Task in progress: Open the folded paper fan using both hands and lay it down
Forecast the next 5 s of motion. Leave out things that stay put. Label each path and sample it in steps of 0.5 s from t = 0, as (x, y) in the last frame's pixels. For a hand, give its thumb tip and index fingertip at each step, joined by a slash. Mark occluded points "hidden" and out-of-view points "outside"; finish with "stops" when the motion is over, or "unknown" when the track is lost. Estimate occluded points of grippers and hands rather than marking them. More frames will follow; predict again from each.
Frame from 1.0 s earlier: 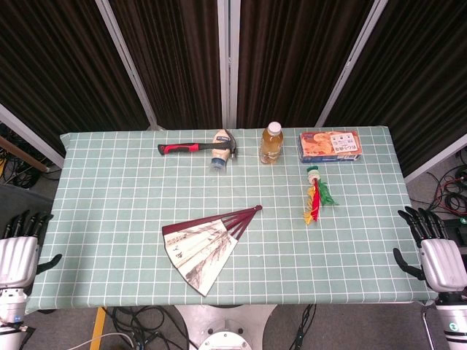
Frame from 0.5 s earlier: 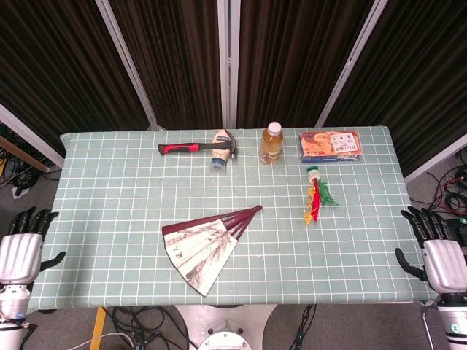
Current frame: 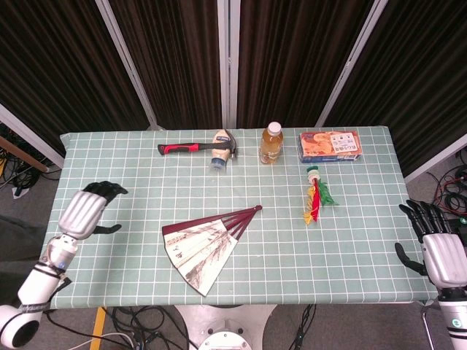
paper folding fan: (205, 246) (205, 246) (205, 246) (205, 246) (205, 246) (205, 246) (204, 249) (197, 241) (194, 204) (214, 203) (217, 206)
left robot hand: (120, 226)/(127, 192) (185, 217)/(194, 195) (200, 223)/(208, 201) (206, 229)/(214, 208) (209, 233)/(217, 213) (209, 231)/(215, 215) (206, 229)/(209, 217) (202, 220)/(201, 211) (196, 201)/(191, 195) (198, 199)/(192, 192) (203, 202)/(197, 196)
right robot hand: (397, 244)/(400, 206) (401, 244)/(404, 206) (404, 245)/(407, 206) (405, 245)/(408, 207) (407, 245)/(411, 207) (407, 245)/(412, 207) (407, 244)/(412, 206) (401, 244)/(404, 206) (359, 244)/(355, 206) (302, 229)/(290, 193) (269, 216)/(259, 185)

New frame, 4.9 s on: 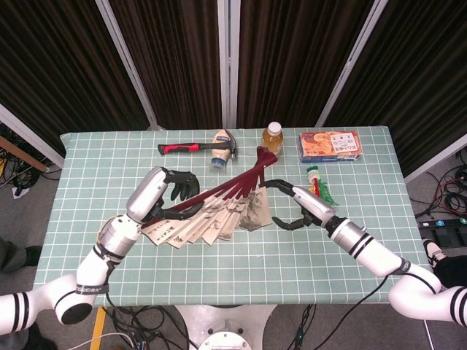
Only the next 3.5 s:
paper folding fan: (217, 206) (218, 204) (222, 196) (228, 193) (234, 198) (233, 204) (228, 214) (228, 218)
left robot hand: (203, 202)/(196, 195) (201, 203)/(195, 196) (186, 203)/(181, 197) (176, 213)/(174, 205) (177, 226)/(183, 213) (176, 232)/(185, 218) (174, 248)/(193, 219) (178, 257)/(198, 215)
right robot hand: (273, 217)/(260, 185) (260, 209)/(256, 184) (266, 190)/(256, 178) (292, 184)/(284, 175) (306, 195)/(300, 185) (307, 209)/(299, 199) (309, 223)/(299, 199) (323, 231)/(315, 191)

